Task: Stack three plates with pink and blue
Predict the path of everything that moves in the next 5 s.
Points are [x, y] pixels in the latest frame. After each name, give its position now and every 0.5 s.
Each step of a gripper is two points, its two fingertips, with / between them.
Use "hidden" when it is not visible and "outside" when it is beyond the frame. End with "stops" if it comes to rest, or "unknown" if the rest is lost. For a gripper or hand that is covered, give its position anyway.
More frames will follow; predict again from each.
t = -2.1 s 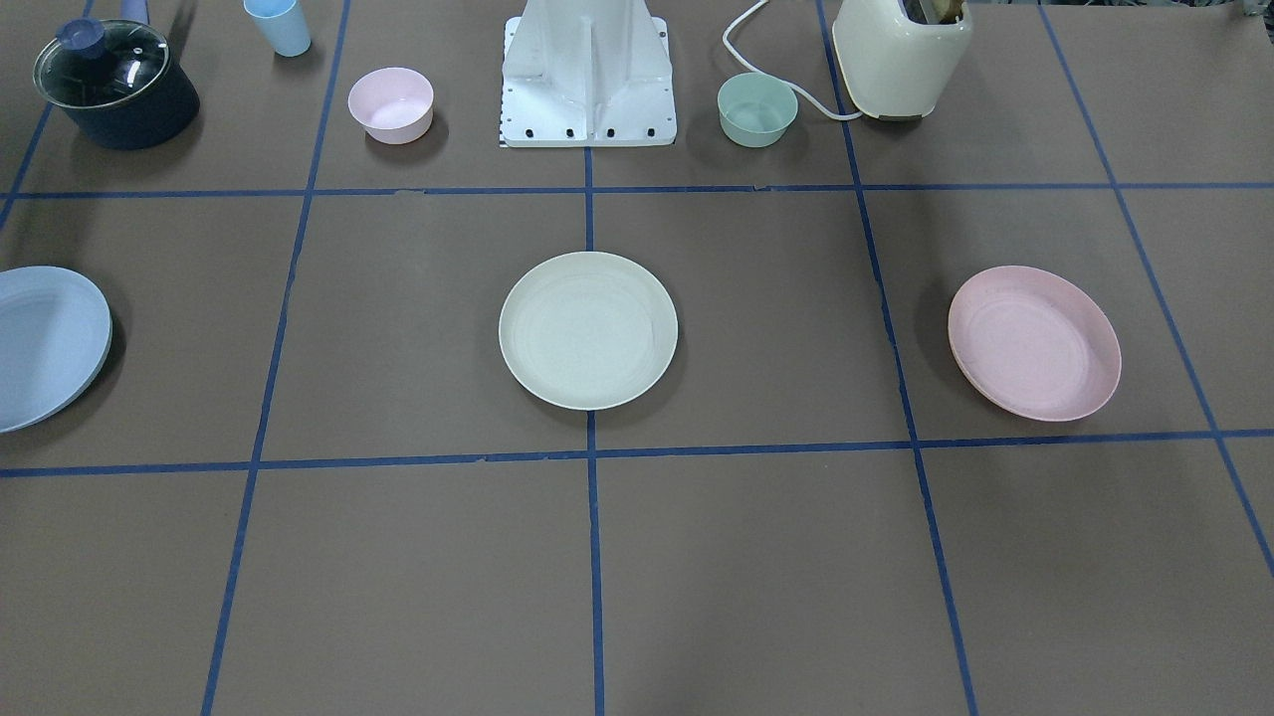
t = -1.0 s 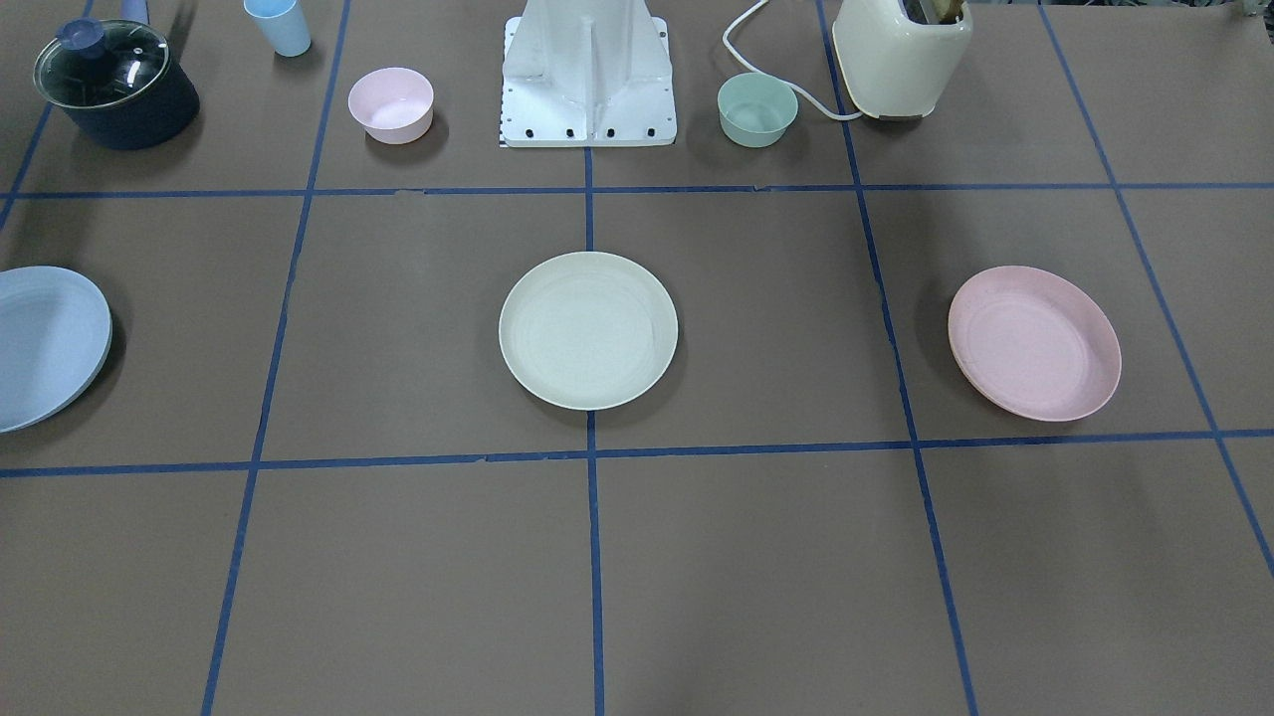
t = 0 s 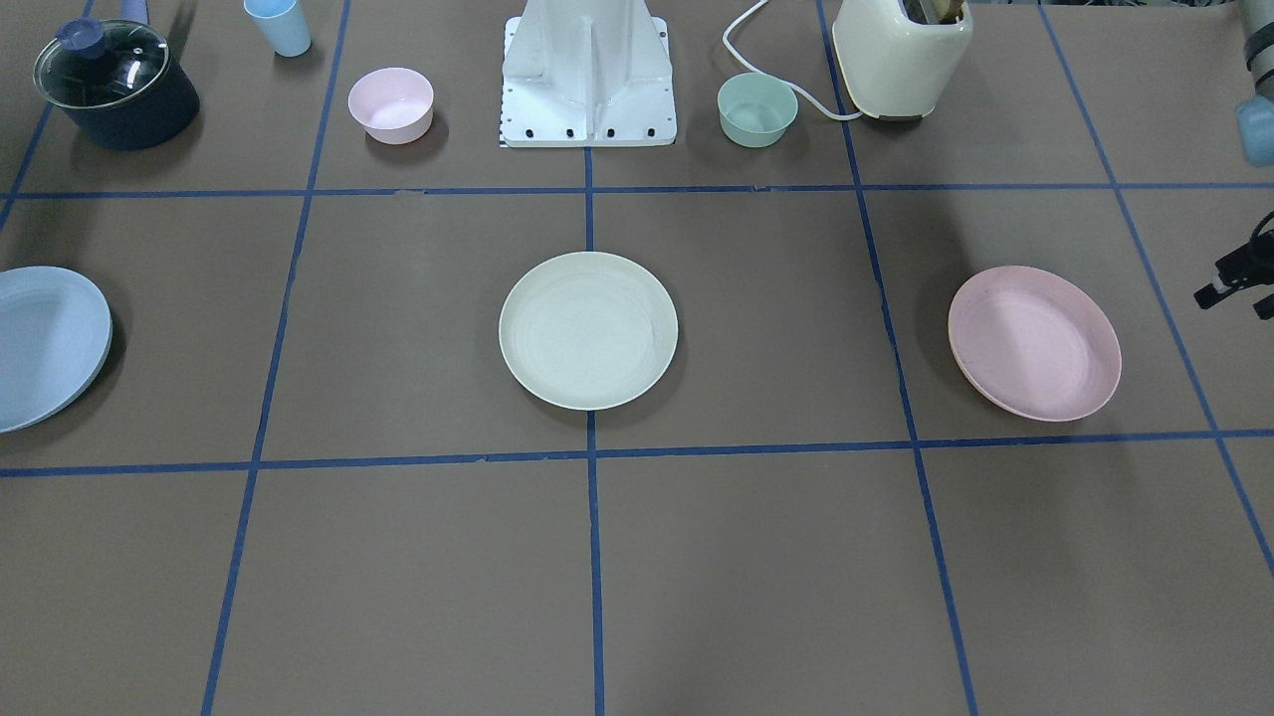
pink plate: [1033, 342] [1033, 342] [1031, 342] [1024, 339] [1012, 318] [974, 306] [900, 305] [844, 303] [811, 303] [777, 315] [672, 318]
blue plate: [20, 350] [20, 350] [20, 350] [20, 350] [20, 350] [20, 350] [20, 350] [12, 346] [10, 337] [45, 328] [56, 322]
robot's left gripper: [1256, 314]/[1201, 302] [1183, 333]/[1128, 331] [1136, 341]/[1082, 338] [1103, 343]/[1075, 341] [1081, 331]/[1077, 330] [1085, 298]/[1082, 298] [1008, 310]/[1006, 310] [918, 289]/[915, 289] [902, 289]/[900, 289] [874, 298]/[871, 298] [752, 301]/[749, 301]

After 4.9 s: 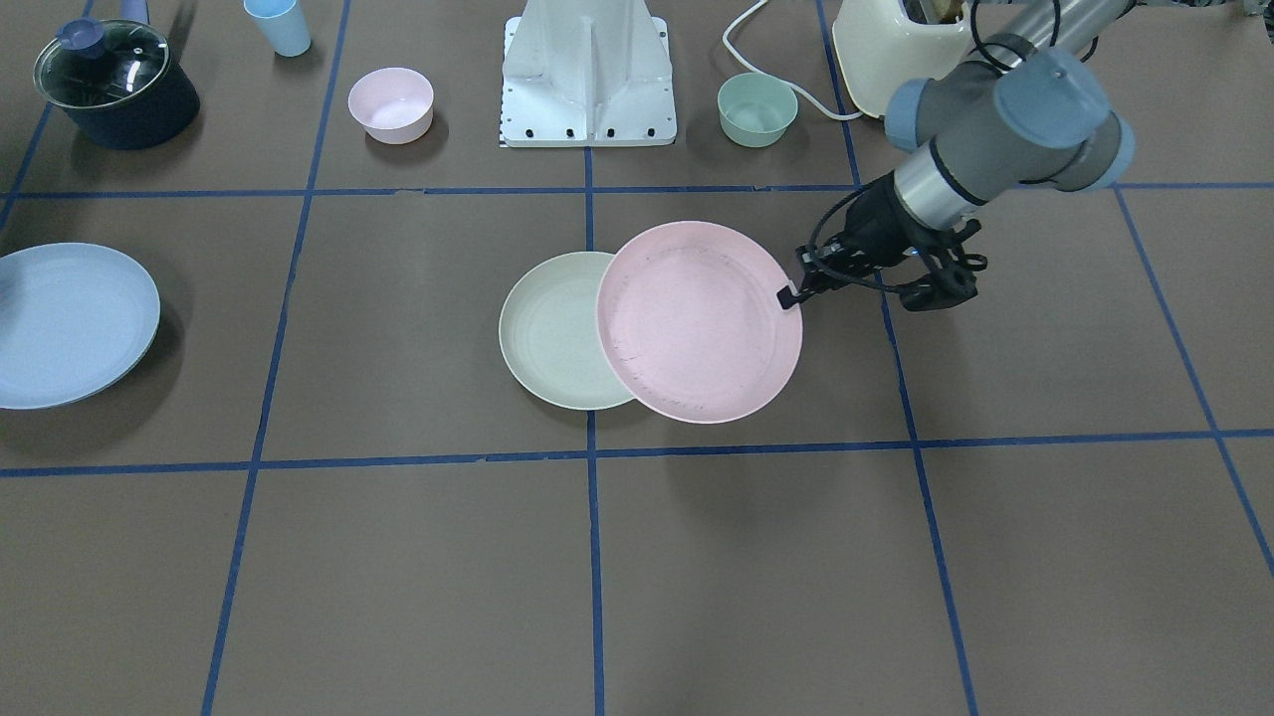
pink plate: [699, 322] [617, 311] [603, 318] [589, 325] stops
blue plate: [58, 326] [55, 314] [61, 308] [67, 303] [217, 303] [391, 304] [565, 304] [583, 314] [600, 323] stops
robot's left gripper: [784, 303]/[781, 303] [698, 287]/[695, 287] [675, 283]/[672, 283] [675, 289]/[660, 290] [755, 290]/[696, 291] [896, 278]/[828, 269] [1099, 300]/[1019, 287] [1182, 309]/[1096, 292] [1195, 311]/[1109, 295] [1204, 320]/[1119, 307] [1250, 317]/[1162, 308]
robot's right gripper: outside outside outside outside [68, 305]/[64, 305] [322, 312]/[319, 312] [477, 291]/[473, 291] [518, 299]/[514, 299] [528, 302]/[484, 304] [399, 328]/[325, 330] [160, 342]/[68, 353]

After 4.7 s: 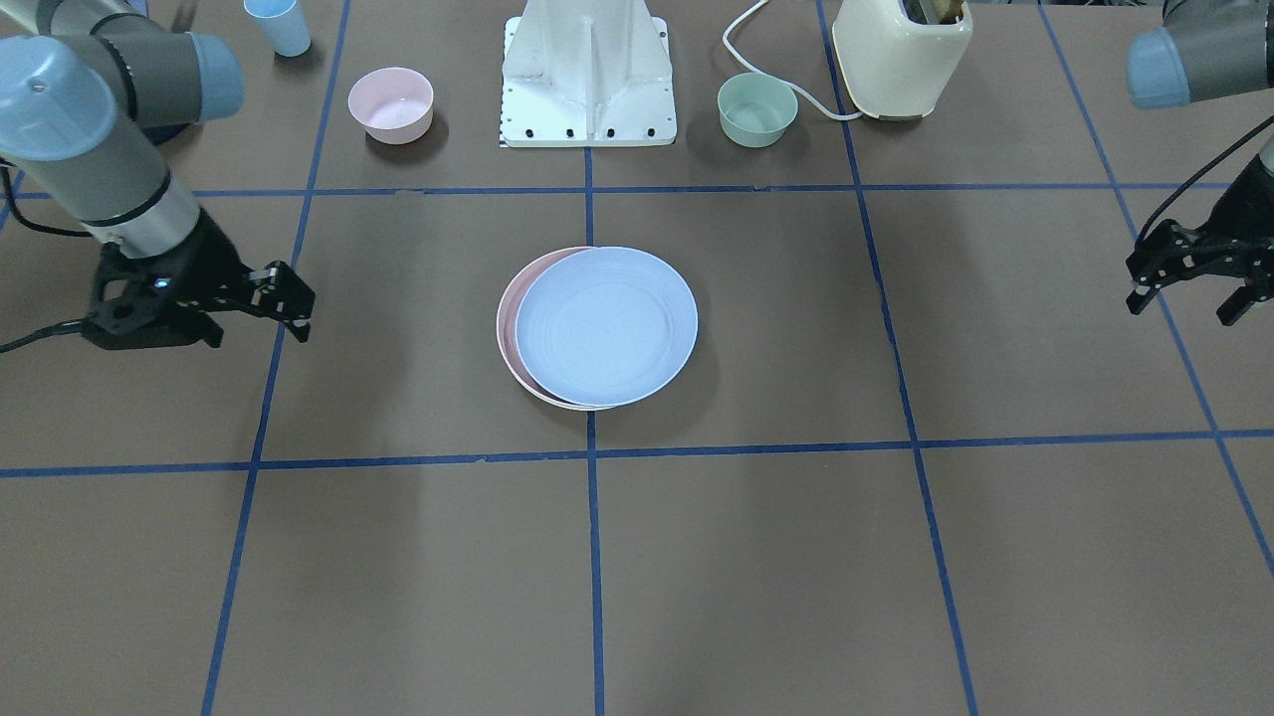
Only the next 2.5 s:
robot's left gripper: [1218, 321]/[1133, 309] outside/[1195, 303] outside outside outside outside
robot's right gripper: [310, 336]/[230, 341] [25, 334]/outside outside outside outside outside

